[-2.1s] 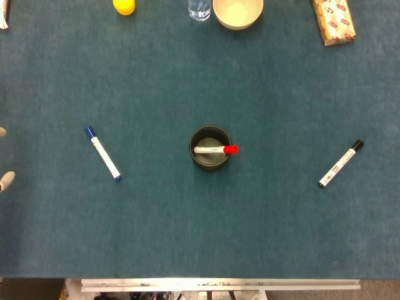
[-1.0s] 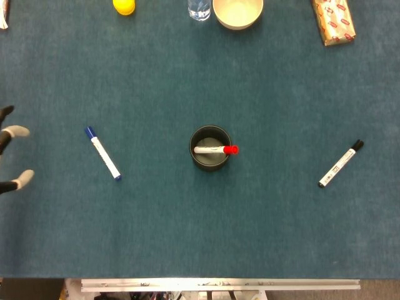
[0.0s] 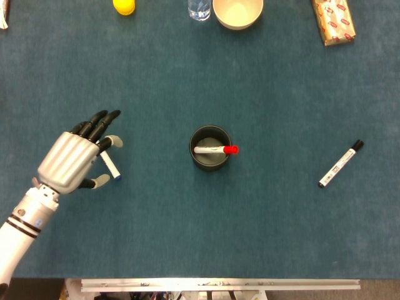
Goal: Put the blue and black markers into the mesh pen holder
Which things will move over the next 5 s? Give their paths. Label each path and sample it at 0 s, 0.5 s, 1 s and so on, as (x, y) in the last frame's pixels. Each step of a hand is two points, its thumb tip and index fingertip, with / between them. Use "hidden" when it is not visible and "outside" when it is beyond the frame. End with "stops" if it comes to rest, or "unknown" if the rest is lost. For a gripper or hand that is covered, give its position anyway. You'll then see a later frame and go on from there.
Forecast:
blue-capped marker: (103, 153) (103, 153) (103, 153) (103, 153) (103, 153) (103, 153) (103, 153) (103, 153) (101, 155) (99, 154) (94, 144)
left robot hand: (107, 177)/(121, 145) (111, 172)/(126, 151) (105, 173)/(122, 154) (107, 174)/(125, 157) (107, 176)/(123, 160) (106, 176)/(123, 161) (109, 175)/(122, 162) (109, 174)/(120, 164) (109, 174)/(117, 167) (110, 171)/(114, 164) (105, 159)/(108, 150)

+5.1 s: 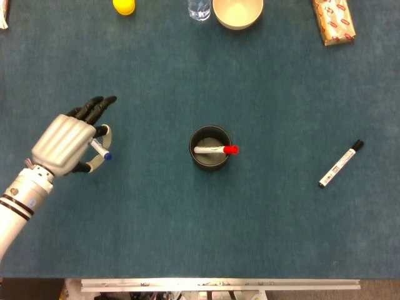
blue-capped marker: (93, 142) (107, 138) (146, 144) (186, 141) (203, 138) (219, 139) (219, 147) (216, 150) stops
red-capped marker: (216, 150) (216, 150) (216, 150) (216, 150) (216, 150) (216, 150) (216, 150) (215, 141) stops
left robot hand: (104, 156)/(106, 148) (116, 149)/(116, 138) (149, 154)/(151, 141) (186, 146)/(189, 134) (203, 142)/(205, 130) (219, 142)/(221, 131) (223, 151)/(224, 139) (221, 156)/(240, 126) (202, 151)/(220, 122) (140, 135)/(151, 107) (75, 128)/(76, 99)

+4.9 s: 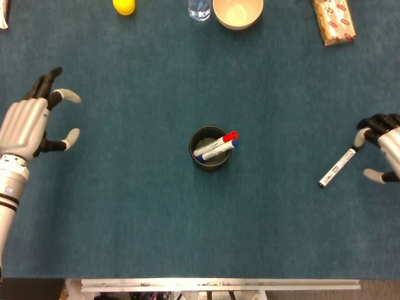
black-capped marker: (341, 164) (341, 164) (341, 164) (341, 164) (341, 164) (341, 164) (341, 164) (341, 164) (341, 164) (339, 161) (328, 146)
left robot hand: (78, 130)/(80, 101) (66, 124)/(67, 95) (63, 123)/(63, 95) (63, 126)/(62, 97) (63, 128)/(62, 100) stops
right robot hand: (365, 171)/(357, 145) (349, 181)/(336, 158) (342, 186)/(328, 167) (342, 188)/(328, 173) (339, 185)/(327, 173) (334, 184)/(324, 175) (335, 184)/(325, 175) (333, 185)/(324, 177) (331, 183)/(325, 177) (329, 178)/(325, 171) (321, 160)/(320, 152)

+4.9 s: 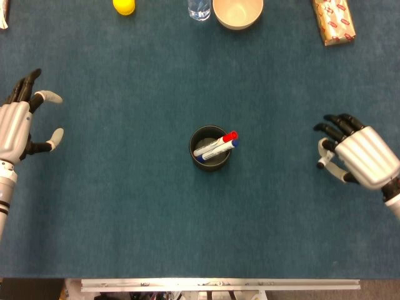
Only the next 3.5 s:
black-capped marker: (333, 150) (305, 128) (271, 125) (239, 136) (221, 143) (211, 153) (208, 158) (204, 157)
left robot hand: (62, 129)/(61, 101) (57, 129)/(56, 101) (53, 131)/(52, 103) (49, 133)/(47, 105) (44, 133)/(42, 106) (41, 135)/(39, 107) (42, 135)/(41, 107) (44, 127)/(42, 101)
right robot hand: (326, 164)/(324, 157) (302, 142)/(301, 133) (272, 138)/(270, 128) (242, 147)/(240, 134) (225, 154)/(224, 141) (212, 170)/(212, 152) (222, 170)/(223, 146) (307, 144)/(307, 123)

